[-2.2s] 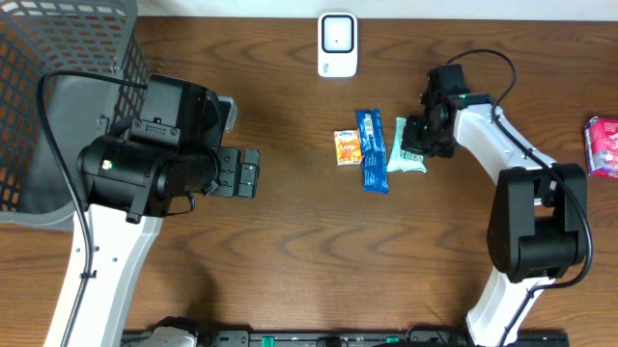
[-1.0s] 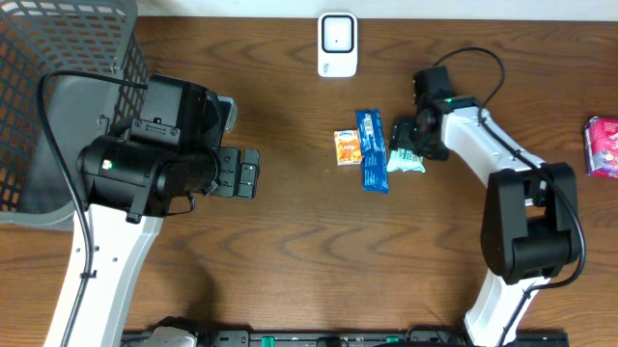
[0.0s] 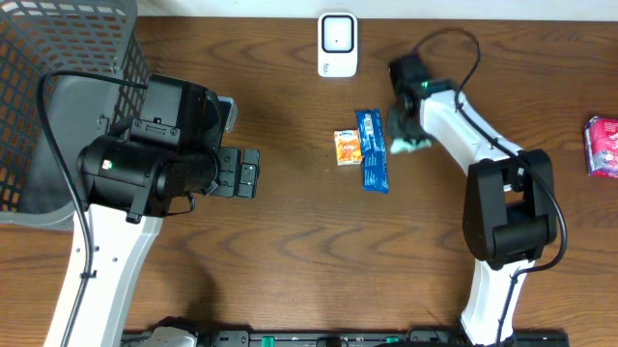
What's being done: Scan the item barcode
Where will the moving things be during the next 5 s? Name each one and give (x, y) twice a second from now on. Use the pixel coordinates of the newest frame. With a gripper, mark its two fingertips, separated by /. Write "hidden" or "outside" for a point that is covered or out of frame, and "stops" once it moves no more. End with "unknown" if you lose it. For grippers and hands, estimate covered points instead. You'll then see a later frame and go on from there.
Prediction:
mint green packet: (409, 124) (374, 59) (340, 25) (328, 32) (375, 46) (476, 86) (576, 126) (576, 148) (587, 161) stops
pink and purple packet: (604, 147) (604, 147) (604, 147) (604, 147) (604, 147) (604, 147) (604, 147) (606, 147) hidden (616, 152) (616, 152)
right gripper: (394, 124)/(419, 126) (363, 62)/(386, 62) (332, 32)/(354, 31) (318, 42)/(340, 40) (366, 54)/(387, 54) (466, 88)/(487, 93) (567, 121)/(588, 132) (565, 137)/(592, 150) (562, 111)/(594, 127) (478, 89)/(513, 101) (371, 144)/(411, 141)

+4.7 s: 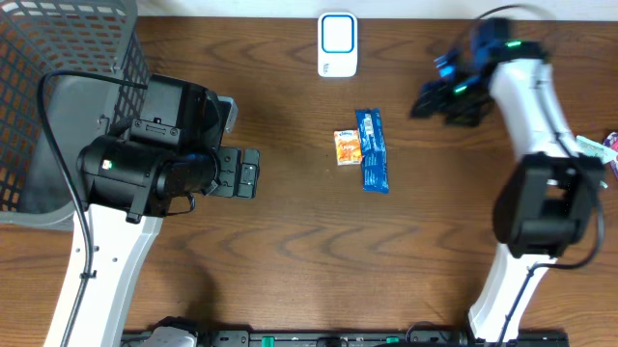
blue Oreo pack: (372, 150) (372, 150) (373, 151) (374, 147) (375, 134) (378, 116) (384, 125) (412, 142) stops
right gripper: (413, 113)/(452, 120) (357, 157)/(395, 150) (353, 172)/(386, 157) (360, 175)/(382, 161) (369, 155)/(383, 148) (379, 126)/(389, 127) (390, 136)/(397, 143) (420, 149)/(434, 168) (413, 147)/(431, 159) (406, 145)/(429, 150) (400, 139)/(425, 141)

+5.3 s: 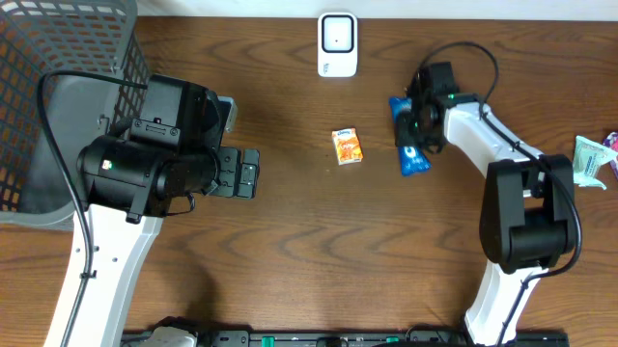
blue Oreo pack: (408, 135) (377, 77) (350, 50) (349, 65) (389, 65) (470, 91) (551, 117) (578, 132) stops
right gripper: (398, 134)/(421, 136) (368, 77)/(389, 79) (339, 52)/(360, 56) (337, 66)/(357, 70) (378, 64)/(398, 68) (461, 86)/(481, 93) (543, 107)/(563, 119) (575, 115)/(598, 133) (523, 87)/(551, 105) (411, 84)/(443, 90) (321, 136)/(356, 127)

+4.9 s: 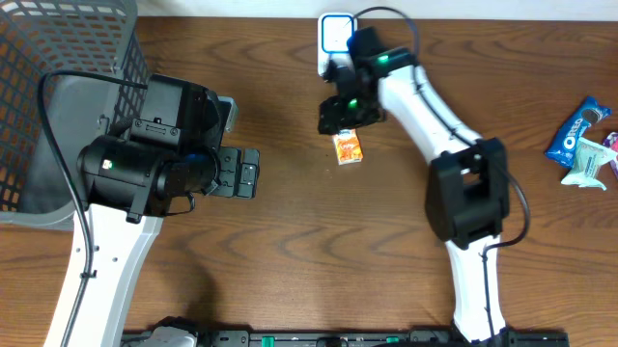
small orange tissue pack: (348, 147) (348, 147) hidden (345, 136) (358, 140) (380, 147) (377, 147) (374, 145) (371, 142) (373, 128) (370, 116)
right gripper: (323, 129)/(359, 122) (315, 153)/(347, 137) (324, 162)/(348, 147) (333, 146)/(353, 139) (356, 137)/(370, 138) (390, 143)/(395, 151) (405, 134)/(432, 147) (393, 136)/(411, 146) (381, 138)/(390, 144) (377, 128)/(379, 131) (374, 117)/(376, 120)

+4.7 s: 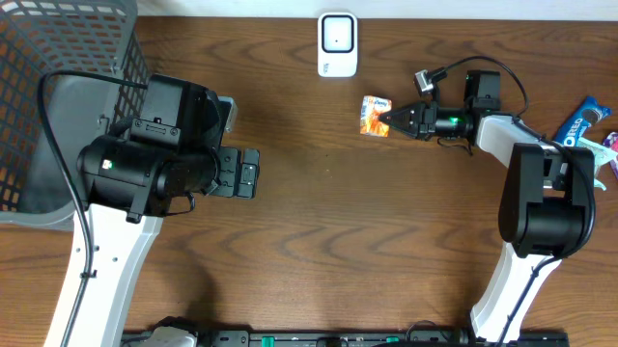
small orange tissue pack: (376, 116) (366, 117) (380, 92) (393, 80) (409, 70) (412, 69) (400, 54) (377, 16) hidden hidden hidden
right gripper: (380, 117)/(381, 120) (370, 117)/(372, 120) (382, 92)/(384, 94) (396, 80)/(398, 83) (412, 72)/(414, 75) (415, 71)/(417, 74) (404, 55)/(406, 58) (382, 17)/(384, 21) (356, 6)/(362, 6) (339, 15)/(348, 15) (332, 25)/(342, 27)

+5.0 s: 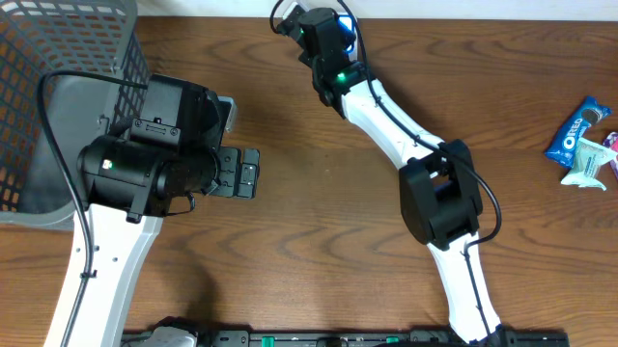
small orange tissue pack: hidden hidden hidden (561, 103) (587, 123) (594, 129) (596, 130) hidden (597, 130) stops
right gripper: (332, 25)/(342, 27) (355, 21)/(365, 23) (445, 45)/(455, 47) (534, 89)/(544, 92) (576, 113)/(588, 118) (558, 103)/(569, 108) (527, 87)/(536, 92) (459, 172)/(462, 182) (441, 181)/(443, 190) (436, 190)/(437, 198) (411, 200)/(428, 241)

